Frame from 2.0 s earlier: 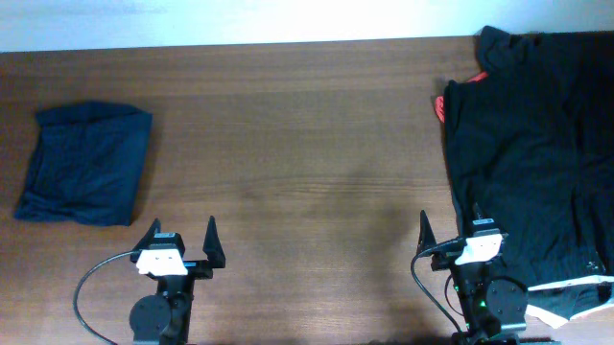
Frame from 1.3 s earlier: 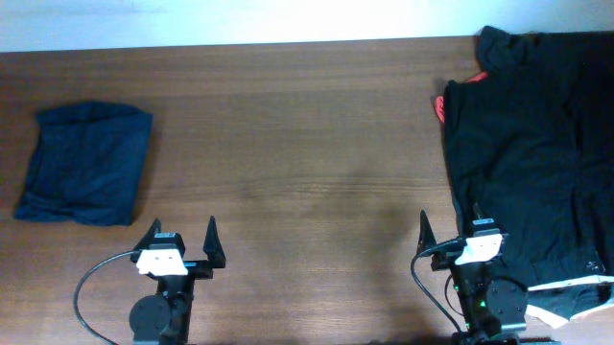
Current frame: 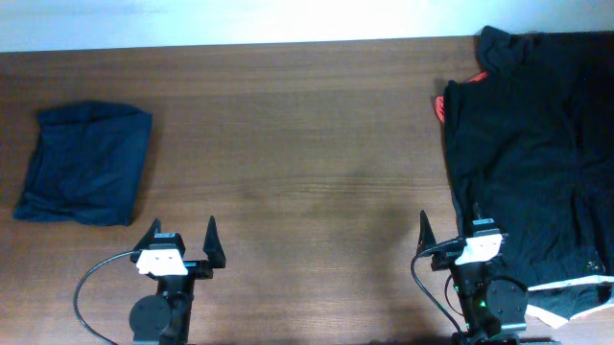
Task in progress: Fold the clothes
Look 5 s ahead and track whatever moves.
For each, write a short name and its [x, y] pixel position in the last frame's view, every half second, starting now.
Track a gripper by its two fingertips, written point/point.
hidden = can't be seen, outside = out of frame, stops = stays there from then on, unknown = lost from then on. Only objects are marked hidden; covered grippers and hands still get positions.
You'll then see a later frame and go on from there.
robot's left gripper: [160, 220]/[211, 218] [159, 219]/[211, 216] [155, 186]/[208, 183] [158, 180]/[210, 177] [158, 180]/[210, 177] [158, 182]/[210, 179] [159, 183]/[210, 180] [160, 188]/[211, 185] stops
robot's right gripper: [424, 213]/[474, 205] [430, 210]/[481, 206] [439, 198]/[493, 194] [435, 177]/[486, 171] [453, 200]/[496, 201] [473, 214]/[490, 216] [498, 187]/[499, 187] [485, 185]/[495, 186] [458, 135]/[489, 136] [428, 121]/[456, 120] [452, 125]/[452, 125]

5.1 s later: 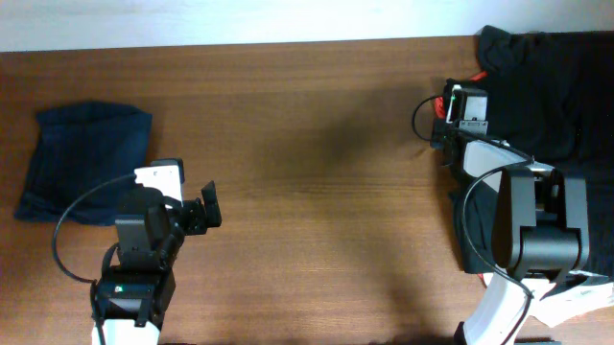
black shorts: [537, 178] [534, 165] [494, 151] [436, 155] [409, 156] [340, 159] [271, 162] [254, 166] [262, 173] [295, 202] [298, 203]
robot's left gripper: [160, 188]/[211, 185] [160, 188]/[211, 185] [160, 188]/[211, 184] [180, 187]/[229, 188] [293, 193]/[326, 192] [362, 216]/[362, 216] [174, 153]/[174, 153] [102, 174]/[134, 144] [157, 203]/[188, 174] [153, 200]/[185, 172] [149, 190]/[181, 163]
robot's right gripper: [452, 127]/[452, 127] [510, 81]/[510, 81] [425, 19]/[427, 19] [413, 134]/[461, 136] [478, 168]/[527, 184] [477, 168]/[526, 184] [477, 167]/[526, 183] [433, 142]/[475, 150] [367, 125]/[387, 128] [453, 228]/[454, 228] [455, 211]/[465, 212]

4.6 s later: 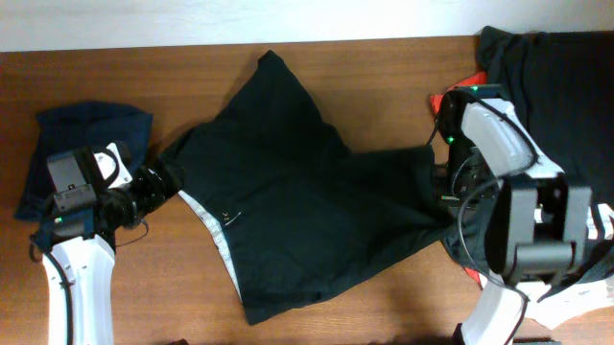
black shorts: [298, 203] [298, 203] [298, 203] [298, 203] [298, 204] [299, 208] [300, 207] [303, 204] [321, 185] [339, 166] [318, 174]
robot's left gripper: [152, 197]/[184, 169] [149, 191]/[181, 163] [188, 194]/[221, 172] [202, 196]/[235, 175] [202, 196]/[235, 175] [202, 196]/[235, 175] [202, 196]/[235, 175] [202, 196]/[235, 175] [202, 196]/[235, 176] [253, 211]/[288, 200] [259, 232]/[259, 232]
robot's right gripper: [458, 225]/[461, 226] [431, 134]/[465, 138] [326, 110]/[354, 101] [311, 132]/[329, 126] [323, 136]/[324, 136] [288, 129]/[302, 119] [316, 122]/[340, 119] [292, 118]/[292, 118] [419, 85]/[428, 83] [455, 123]/[476, 130] [468, 125]/[490, 131]

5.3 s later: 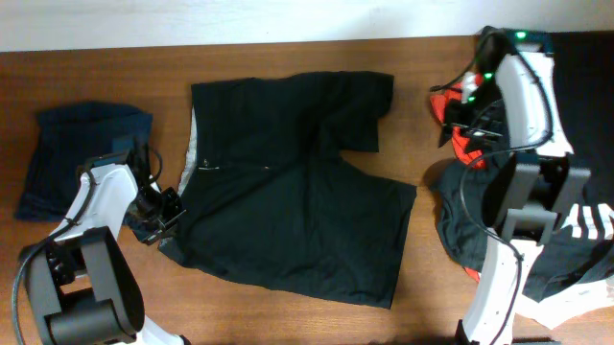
black shorts: [290, 189] [294, 188] [302, 188] [303, 188] [303, 188] [305, 179] [309, 156] [311, 156] [311, 170] stops
robot's left gripper: [179, 234]/[179, 234] [180, 239]/[180, 239] [183, 238]/[183, 238] [183, 235]/[183, 235] [183, 234]/[183, 234] [184, 226]/[184, 226] [190, 206]/[222, 186] [178, 227]/[207, 196] [199, 257]/[199, 257] stops
robot's right gripper: [435, 145]/[459, 151] [351, 135]/[374, 139] [430, 146]/[435, 147] [430, 161]/[443, 165] [396, 222]/[414, 226] [402, 203]/[402, 203] [422, 159]/[465, 172] [416, 185]/[455, 215] [409, 228]/[449, 259] [384, 249]/[419, 277] [412, 258]/[419, 265]

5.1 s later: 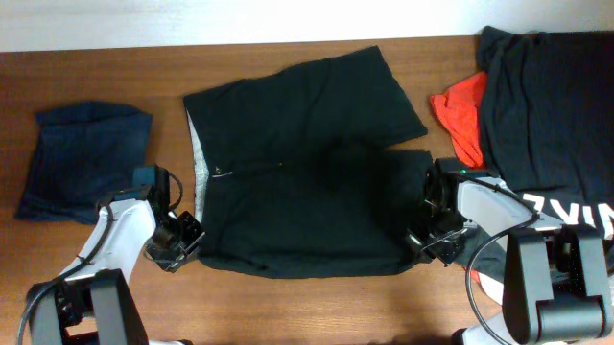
black shorts: [311, 171] [313, 173] [311, 171] [305, 167] [297, 164] [304, 169] [321, 181] [324, 183] [280, 186] [285, 184] [299, 180]
robot's left gripper: [199, 257]/[199, 257] [181, 245]/[181, 245] [167, 205]/[167, 205] [167, 177]/[167, 177] [143, 177]/[166, 148] [165, 221]/[198, 191] [174, 197]/[209, 179] [231, 195]/[231, 195] [187, 169]/[187, 169] [219, 166]/[219, 166] [211, 157]/[211, 157]
robot's right gripper: [416, 262]/[416, 262] [467, 217]/[468, 217] [425, 124]/[426, 124] [389, 88]/[389, 88] [378, 75]/[418, 82] [401, 172]/[410, 173] [425, 172]/[439, 176] [406, 169]/[419, 172] [296, 190]/[304, 188] [280, 221]/[291, 218] [387, 193]/[400, 191]

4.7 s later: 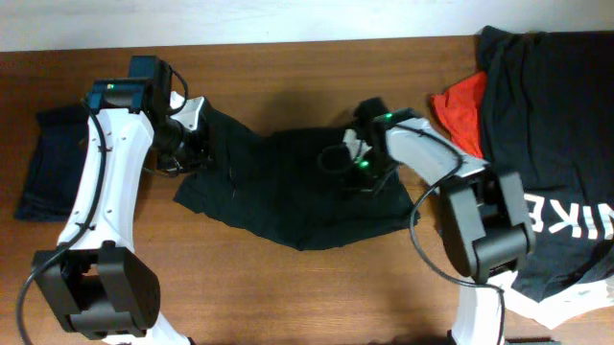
black shorts: [295, 183] [301, 177] [308, 171] [321, 172] [336, 176] [339, 176] [316, 191] [304, 203] [302, 205] [197, 151] [116, 114]
robot's left gripper: [219, 166]/[219, 166] [204, 149]/[205, 149] [213, 148]/[213, 148] [322, 152]/[323, 152] [298, 85]/[322, 85] [294, 96]/[315, 98] [285, 160]/[285, 160] [231, 166]/[259, 162] [261, 166]/[293, 161] [244, 120]/[244, 120] [80, 91]/[80, 91]
robot's right gripper: [347, 198]/[359, 198] [394, 194]/[405, 193] [379, 197]/[390, 196] [382, 211]/[390, 210] [433, 168]/[442, 169] [399, 179]/[411, 181] [405, 205]/[407, 205] [411, 199]/[415, 199] stops

